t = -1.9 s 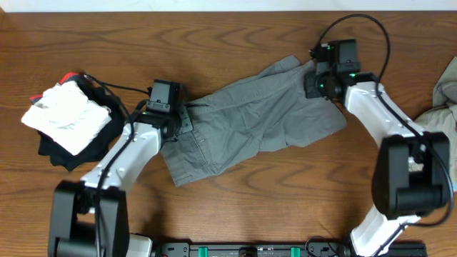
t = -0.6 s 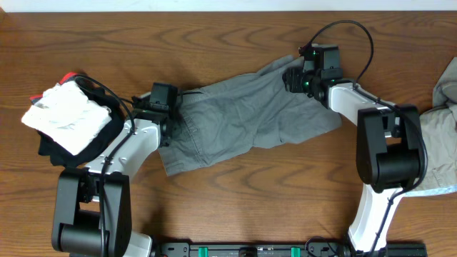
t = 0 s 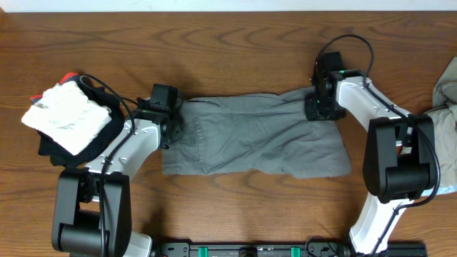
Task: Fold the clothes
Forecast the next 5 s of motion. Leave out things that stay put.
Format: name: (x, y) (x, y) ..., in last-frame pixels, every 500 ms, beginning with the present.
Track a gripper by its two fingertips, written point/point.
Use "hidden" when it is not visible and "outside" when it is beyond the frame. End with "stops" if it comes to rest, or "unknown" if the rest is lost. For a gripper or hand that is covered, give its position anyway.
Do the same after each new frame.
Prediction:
robot's left gripper: (156, 137)/(171, 131) (162, 131)/(179, 127) (175, 130)/(184, 129) (186, 151)/(194, 149) stops
robot's right gripper: (312, 118)/(324, 118) (318, 125)/(331, 126) (308, 107)/(317, 106) (267, 128)/(272, 124) (258, 115)/(264, 110) (282, 94)/(296, 90) (294, 75)/(317, 71) (276, 135)/(278, 135) (280, 171)/(282, 171) (323, 161)/(332, 164) (329, 158)/(347, 170)

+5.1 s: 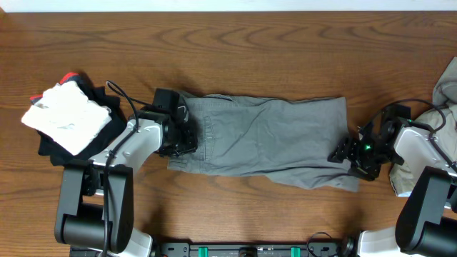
robot's left gripper: (189, 149)/(197, 147) (189, 149)/(196, 147) (189, 149)/(196, 147) (188, 149)/(193, 148) (193, 150)/(196, 149) (186, 143)/(189, 143) (183, 114)/(192, 113) (202, 102)/(208, 102) (191, 104)/(200, 103) (181, 108)/(192, 106) (157, 114)/(179, 109)
robot's right gripper: (329, 160)/(347, 173) (350, 169)/(371, 185) (338, 165)/(356, 180) (340, 172)/(340, 172) (357, 174)/(357, 174) (381, 143)/(385, 147) (335, 114)/(338, 115) (299, 105)/(303, 105) (299, 111)/(304, 112) (303, 110)/(314, 112) (297, 97)/(310, 97)

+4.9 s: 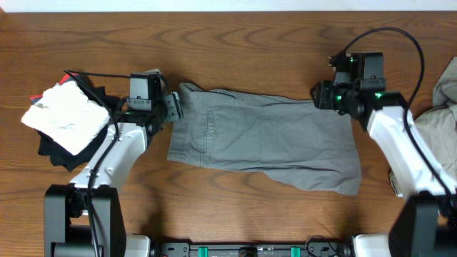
gray shorts: (266, 137) (266, 137) (265, 137) (265, 138) (255, 137) (244, 136) (237, 132) (229, 128) (224, 127) (219, 127) (224, 129)
robot's left gripper: (157, 109)/(178, 105) (167, 125)/(186, 118) (181, 128)/(188, 125) (184, 130)/(185, 129) (175, 118)/(176, 118) (176, 115)/(176, 115) (171, 113)/(172, 113) (165, 105)/(165, 105) (173, 107)/(174, 107) (177, 103)/(178, 103) (178, 106)/(178, 106)
robot's right gripper: (308, 92)/(320, 93) (264, 123)/(275, 121) (257, 139)/(267, 137) (257, 139)/(266, 136) (246, 142)/(256, 140) (222, 144)/(231, 141) (218, 142)/(227, 139) (227, 134)/(236, 132) (212, 136)/(220, 134) (194, 140)/(203, 138) (209, 139)/(219, 137)

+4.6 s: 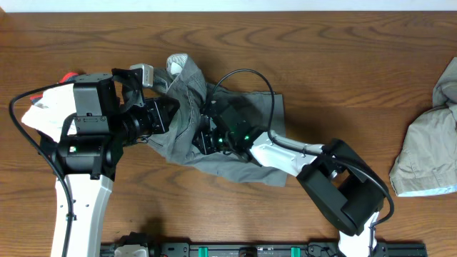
gray shorts: (218, 127) (225, 130) (231, 132) (236, 133) (239, 133) (241, 133) (242, 135) (240, 138) stops
robot's left gripper: (177, 103)/(178, 103) (179, 107)/(180, 107) (202, 112)/(203, 112) (219, 108)/(220, 108) (232, 113)/(233, 113) (237, 110)/(238, 110) (253, 110)/(266, 112) (221, 107)/(233, 108) (215, 127)/(217, 127) (217, 138)/(219, 138) (223, 158)/(224, 158)
robot's right gripper: (192, 141)/(200, 139) (223, 130)/(233, 129) (284, 130)/(294, 131) (290, 140)/(301, 140) (281, 144)/(291, 144) (280, 145)/(291, 144) (280, 145)/(291, 144) (288, 140)/(303, 140) (272, 92)/(275, 91) (239, 102)/(242, 101) (243, 103)/(248, 103)

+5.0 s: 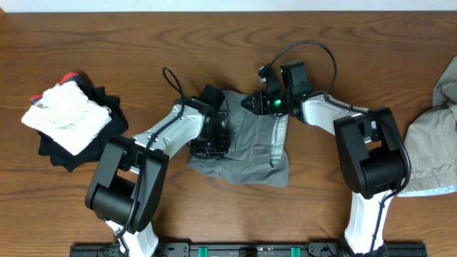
gray shorts: (242, 139) (250, 135) (257, 131) (257, 131) (268, 138) (281, 135) (286, 131) (287, 130) (287, 130) (284, 140) (280, 149)
robot's left gripper: (223, 158)/(224, 158) (222, 167)/(223, 167) (221, 108)/(222, 108) (209, 108)/(210, 108) (225, 142)/(225, 142) (240, 169)/(240, 169) (236, 158)/(237, 158) (219, 96)/(233, 98) (234, 114)/(245, 115) (237, 152)/(238, 152) (236, 175)/(240, 175)
robot's right gripper: (243, 103)/(248, 103) (255, 99)/(263, 100) (285, 91)/(292, 91) (263, 148)/(269, 147) (272, 175)/(280, 174) (297, 168)/(312, 169) (327, 126)/(348, 129) (302, 128)/(321, 130) (290, 147)/(309, 147) (291, 147)/(311, 147) (298, 147)/(319, 147)

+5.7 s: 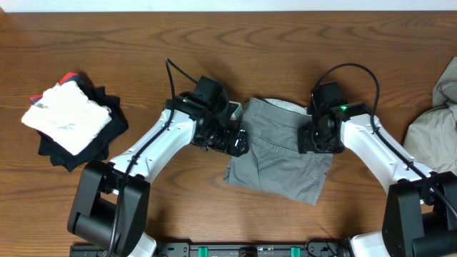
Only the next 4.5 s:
gray shorts: (279, 150) (279, 150) (283, 149) (251, 136) (160, 105) (99, 90) (90, 89) (84, 94) (81, 102) (81, 102)
robot's left gripper: (223, 142)/(249, 151) (228, 144)/(252, 151) (256, 156)/(264, 159) (224, 147)/(225, 147) (127, 97)/(127, 97) (79, 100)/(80, 99) (62, 101)/(63, 100) (45, 112)/(46, 111) (23, 138)/(43, 119) (27, 80)/(30, 77)
robot's right gripper: (299, 147)/(320, 147) (299, 148)/(320, 148) (299, 148)/(320, 149) (301, 148)/(321, 149) (306, 151)/(326, 152) (306, 153)/(327, 154) stops

